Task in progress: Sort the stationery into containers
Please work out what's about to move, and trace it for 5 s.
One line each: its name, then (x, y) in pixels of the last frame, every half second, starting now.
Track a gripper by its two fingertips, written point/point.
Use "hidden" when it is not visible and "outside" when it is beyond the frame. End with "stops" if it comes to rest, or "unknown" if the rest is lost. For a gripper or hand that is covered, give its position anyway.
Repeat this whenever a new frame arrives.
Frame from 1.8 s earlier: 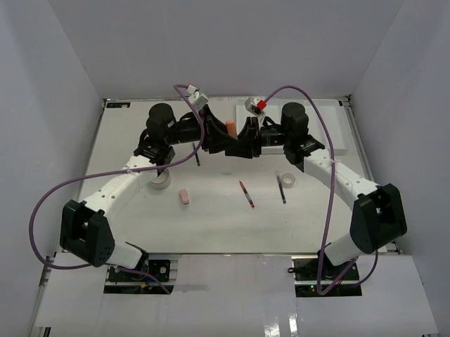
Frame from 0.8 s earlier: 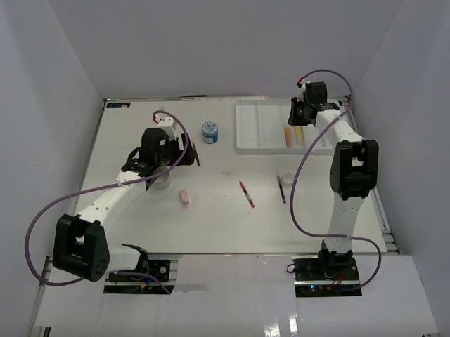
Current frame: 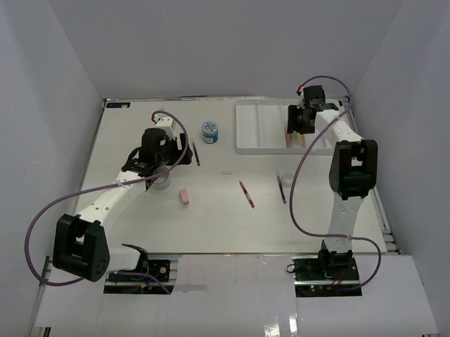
dark blue pen: (281, 187) (281, 187) (281, 187) (278, 181) (272, 151) (272, 125) (274, 128) (276, 132) stops
robot's left gripper: (171, 152)/(191, 153) (171, 153)/(191, 152) (170, 153)/(191, 153) (169, 153)/(190, 153) (169, 154)/(190, 154) (169, 155)/(190, 154) (169, 156)/(190, 155) (175, 156)/(195, 152) (187, 157)/(204, 153) (189, 155)/(200, 153) (193, 154)/(195, 153)
robot's right gripper: (287, 132)/(299, 133) (274, 171)/(287, 169) (281, 195)/(292, 195) (281, 193)/(283, 193) (270, 154)/(271, 154) (271, 131)/(272, 131) (274, 135)/(276, 135) (270, 132)/(283, 132) (272, 145)/(294, 145) (272, 165)/(292, 164) (270, 166)/(290, 165)

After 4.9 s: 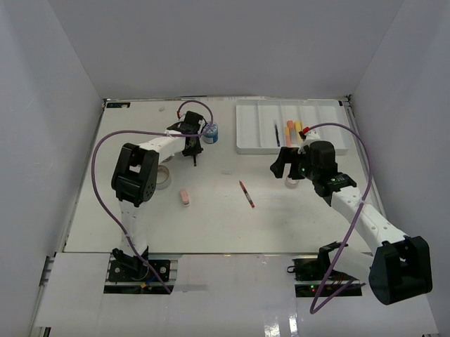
black pen: (193, 152) (204, 150) (215, 147) (224, 145) (226, 143) (229, 143) (263, 128) (270, 126) (267, 129) stops
robot's left gripper: (192, 154)/(196, 153) (194, 158)/(195, 158) (214, 147)/(215, 146) (227, 143)/(228, 143) (226, 143)/(227, 143) (219, 145)/(230, 144) (188, 146)/(208, 144) (181, 155)/(202, 154) (181, 156)/(202, 155) (181, 158)/(201, 157) (179, 159)/(200, 158)
robot's right gripper: (271, 167)/(291, 166) (266, 165)/(285, 163) (241, 164)/(258, 159) (220, 158)/(234, 153) (220, 152)/(226, 151) (225, 153)/(227, 153) (265, 139)/(267, 139) (272, 136)/(276, 136) (269, 130)/(280, 129) (250, 185)/(261, 181) (246, 198)/(254, 195)

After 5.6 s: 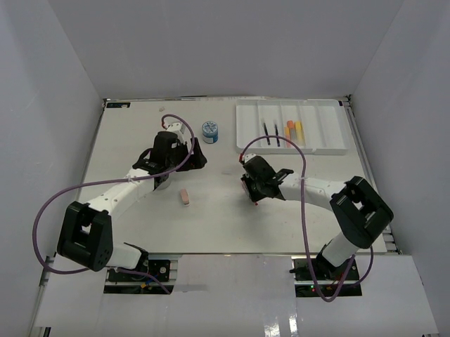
red pen: (249, 193) (235, 161) (229, 158) (227, 158) (226, 159) (227, 160) (229, 161) (234, 160) (244, 157) (256, 161) (263, 166)
robot's left gripper: (186, 162)/(206, 160) (210, 147)/(225, 147) (221, 147)/(230, 147) (227, 148)/(229, 148) (227, 149)/(228, 150) (231, 150)/(232, 151) (233, 153)/(233, 154) (233, 152)/(234, 153) (220, 141)/(233, 153) (209, 160)/(227, 151) (219, 174)/(231, 164)
robot's right gripper: (251, 196)/(252, 196) (236, 166)/(237, 165) (229, 164)/(229, 163) (227, 164)/(228, 163) (223, 171)/(232, 164) (221, 176)/(229, 165) (218, 170)/(223, 160) (219, 167)/(219, 166) (230, 162)/(231, 161) (250, 167)/(252, 166) (256, 171)/(257, 170)

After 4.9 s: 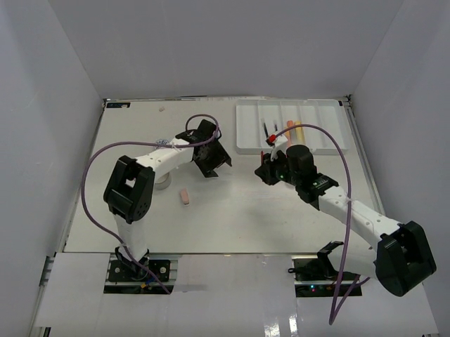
red pen: (262, 166) (264, 167) (265, 167) (266, 168) (265, 169) (260, 171) (244, 172) (234, 164) (233, 161) (231, 157) (232, 157)
clear pen cap: (226, 172) (226, 172) (226, 172) (226, 172) (225, 172) (220, 166) (224, 133) (228, 123) (228, 124) (228, 131) (226, 131)
robot's left gripper: (217, 175)/(230, 165) (222, 175)/(231, 166) (223, 174)/(230, 166) (224, 176)/(230, 169) (225, 174)/(227, 171) (220, 169)/(221, 167) (223, 131)/(225, 131) (227, 125)/(229, 125) (227, 125)/(229, 126) (228, 133)/(229, 133) (226, 132)/(228, 132)
robot's right gripper: (255, 171)/(257, 170) (257, 171)/(259, 170) (258, 172)/(259, 171) (258, 172)/(260, 171) (259, 172)/(260, 172) (253, 176)/(254, 175) (235, 180)/(236, 178) (226, 172)/(227, 171) (224, 169)/(225, 168) (224, 166)/(224, 164) (224, 165)/(225, 164)

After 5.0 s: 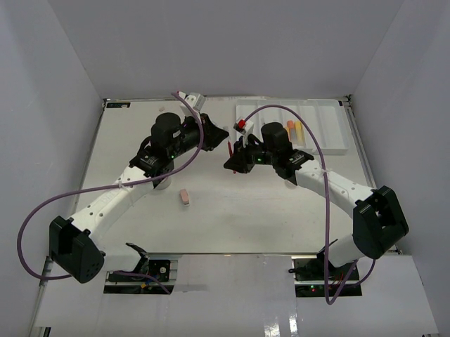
red pen: (232, 157) (232, 157) (231, 157) (231, 156) (231, 156) (234, 151) (241, 150) (241, 148) (238, 149) (235, 150) (233, 151)
clear pen cap: (226, 131) (226, 131) (227, 133) (227, 135) (228, 137) (232, 133) (239, 131) (239, 131) (234, 131) (231, 132) (229, 133)
robot's left gripper: (226, 132)/(228, 132) (226, 132)/(228, 133) (226, 134)/(228, 134) (227, 136)/(229, 137) (225, 138)/(227, 139) (219, 140)/(235, 148) (218, 136)/(233, 147) (221, 111)/(230, 128) (224, 119)/(229, 135) (231, 124)/(235, 135) (237, 126)/(239, 134)
robot's right gripper: (224, 165)/(225, 164) (224, 165)/(225, 164) (223, 165)/(224, 164) (223, 165)/(224, 163) (222, 165)/(223, 163) (225, 159)/(226, 158) (230, 159)/(231, 158) (231, 158)/(231, 156) (229, 161)/(229, 159) (224, 161)/(224, 159) (223, 162)/(223, 161)

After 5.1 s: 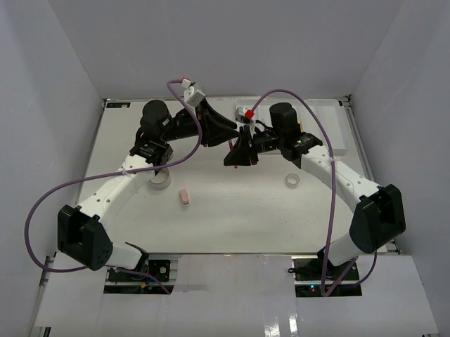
robot's left gripper: (238, 126)/(240, 133) (239, 127)/(240, 131) (237, 128)/(238, 131) (236, 130)/(237, 132) (234, 129)/(237, 133) (234, 130)/(236, 133) (234, 132)/(235, 134) (232, 133)/(233, 135) (232, 131)/(233, 133) (231, 129)/(233, 130) (232, 134)/(241, 145)

